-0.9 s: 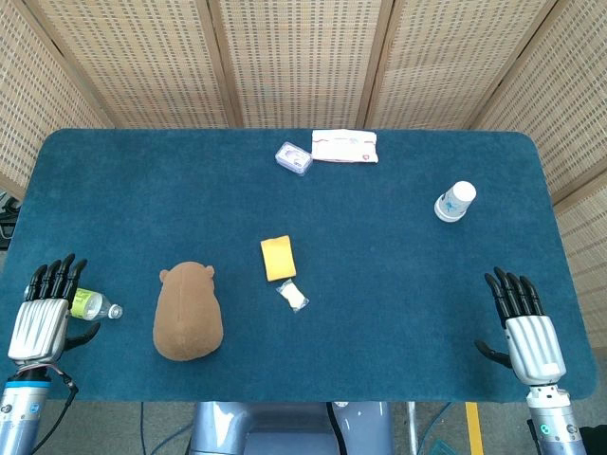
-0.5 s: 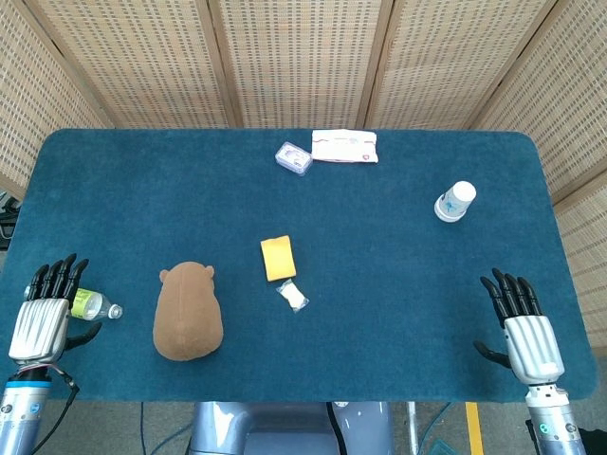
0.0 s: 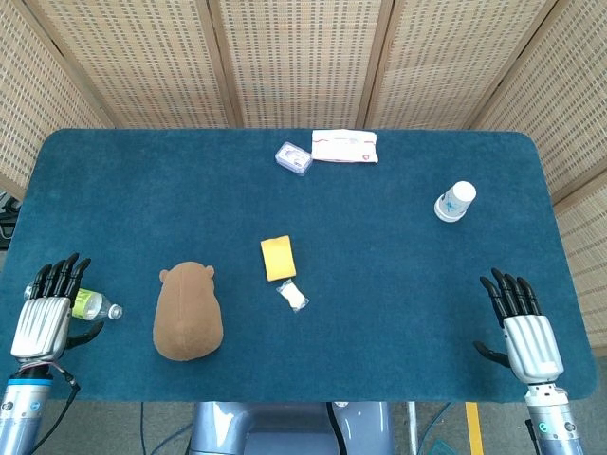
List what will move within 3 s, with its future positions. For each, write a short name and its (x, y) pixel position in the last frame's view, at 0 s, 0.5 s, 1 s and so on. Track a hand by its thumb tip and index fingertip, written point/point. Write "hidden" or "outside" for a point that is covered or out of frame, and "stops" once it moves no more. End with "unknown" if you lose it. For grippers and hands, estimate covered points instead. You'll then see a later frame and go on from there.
left robot hand: (101, 323)/(89, 260) (108, 319)/(100, 266) (116, 287)/(116, 260) (134, 271)/(137, 259) (149, 271)/(151, 263) (157, 275)/(159, 266) (165, 276)/(168, 268)

